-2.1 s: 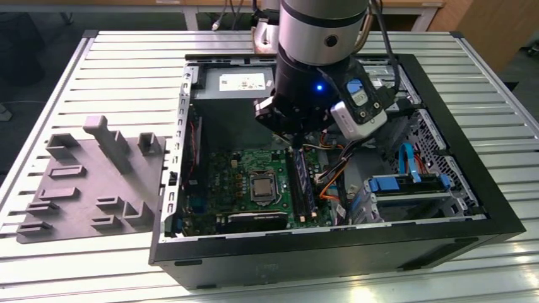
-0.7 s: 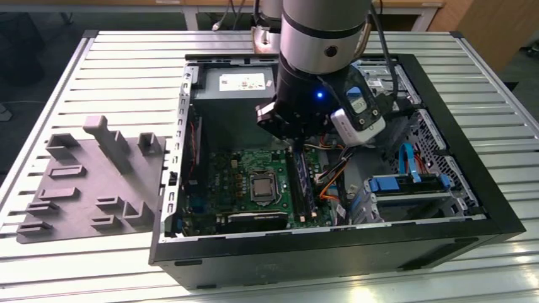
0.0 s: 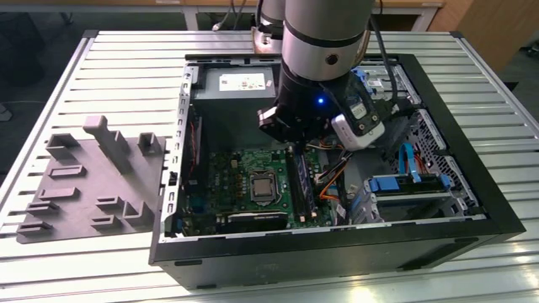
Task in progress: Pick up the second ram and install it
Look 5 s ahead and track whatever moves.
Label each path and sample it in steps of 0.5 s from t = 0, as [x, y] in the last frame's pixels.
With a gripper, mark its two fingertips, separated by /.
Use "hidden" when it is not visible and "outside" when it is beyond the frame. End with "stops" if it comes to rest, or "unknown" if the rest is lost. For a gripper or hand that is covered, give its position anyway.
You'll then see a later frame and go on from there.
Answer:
gripper: [299, 153]/[298, 153] [299, 155]/[298, 155] [298, 157]/[298, 157] [298, 159]/[298, 159] [298, 160]/[297, 160] [298, 161]/[298, 161] [299, 162]/[298, 162] [299, 163]/[298, 163] stops

